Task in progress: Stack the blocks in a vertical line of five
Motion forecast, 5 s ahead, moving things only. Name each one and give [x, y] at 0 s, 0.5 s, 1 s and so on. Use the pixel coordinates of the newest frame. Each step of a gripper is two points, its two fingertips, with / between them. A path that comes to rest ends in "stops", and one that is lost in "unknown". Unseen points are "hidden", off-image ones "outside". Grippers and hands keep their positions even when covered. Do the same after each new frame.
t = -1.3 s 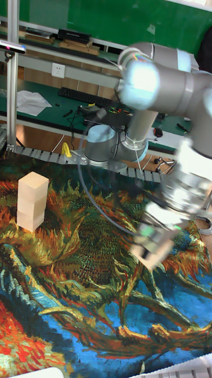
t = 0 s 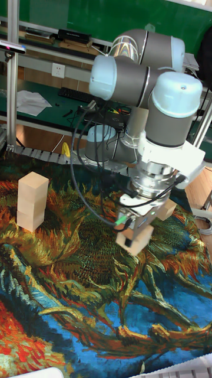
light wooden cube: [135, 237] [104, 223] [74, 209] [50, 198] [55, 202] [47, 195] [35, 186] [24, 178] [24, 176] [26, 176] [28, 174]
robot gripper: [128, 246]/[141, 232] [96, 232]/[112, 218] [65, 217]/[82, 204] [41, 207]/[60, 194] [45, 210]/[65, 198] [37, 203]/[57, 191] [25, 194]/[46, 183] [14, 185]/[35, 174] [13, 183]/[34, 173] [16, 184]/[36, 173] [19, 182]/[38, 171]

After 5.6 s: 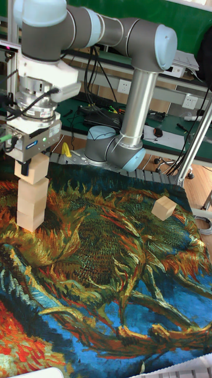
light wooden cube: [32, 167] [34, 165] [37, 163] [39, 162] [37, 163] [34, 165] [32, 165] [30, 165] [30, 166] [33, 169] [36, 170]
robot gripper: [24, 175]/[40, 164] [26, 173]/[44, 163] [27, 170]/[47, 162] [28, 168]/[50, 161] [28, 171]/[46, 161] [27, 173]/[41, 162] [25, 173]/[40, 162] [23, 173]/[38, 162] [23, 174]/[38, 163] [26, 177]/[41, 166] [29, 179]/[43, 167]

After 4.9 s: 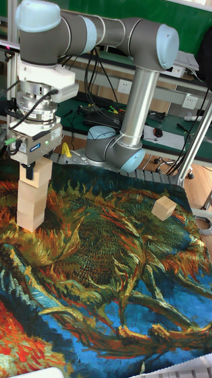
robot gripper: [29, 179]/[43, 167] [29, 177]/[45, 166] [28, 176]/[43, 165] [27, 176]/[41, 165] [27, 175]/[42, 164] [28, 176]/[42, 165] [27, 178]/[41, 166] stops

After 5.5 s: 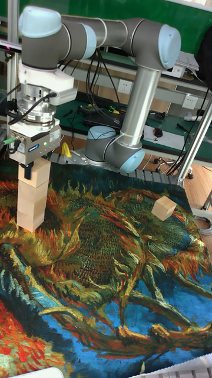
robot gripper: [27, 179]/[41, 168] [27, 179]/[41, 168] [27, 179]/[41, 168] [27, 179]/[41, 168] [27, 179]/[41, 168] [27, 179]/[41, 168] [27, 179]/[41, 168] [27, 180]/[41, 168] [27, 180]/[42, 168] [25, 182]/[44, 166] [24, 181]/[46, 165]

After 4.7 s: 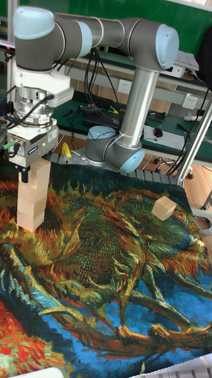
robot gripper: [25, 182]/[45, 166] [24, 181]/[46, 165] [23, 178]/[47, 163] [23, 176]/[48, 161] [24, 173]/[50, 160] [24, 170]/[53, 158] [27, 175]/[58, 163] [32, 186]/[62, 174] [36, 191]/[63, 180] [39, 196]/[65, 186] [46, 199]/[69, 190]

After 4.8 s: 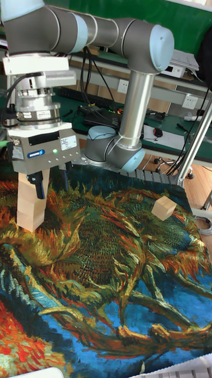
robot gripper: [41, 199]/[65, 190] [52, 200]/[75, 191] [63, 202]/[85, 192] [65, 202]/[85, 192] [60, 200]/[78, 190] [56, 199]/[72, 188] [56, 198]/[73, 188] [57, 197]/[74, 188] [55, 195]/[72, 186] [52, 193]/[69, 184] [56, 194]/[70, 186]

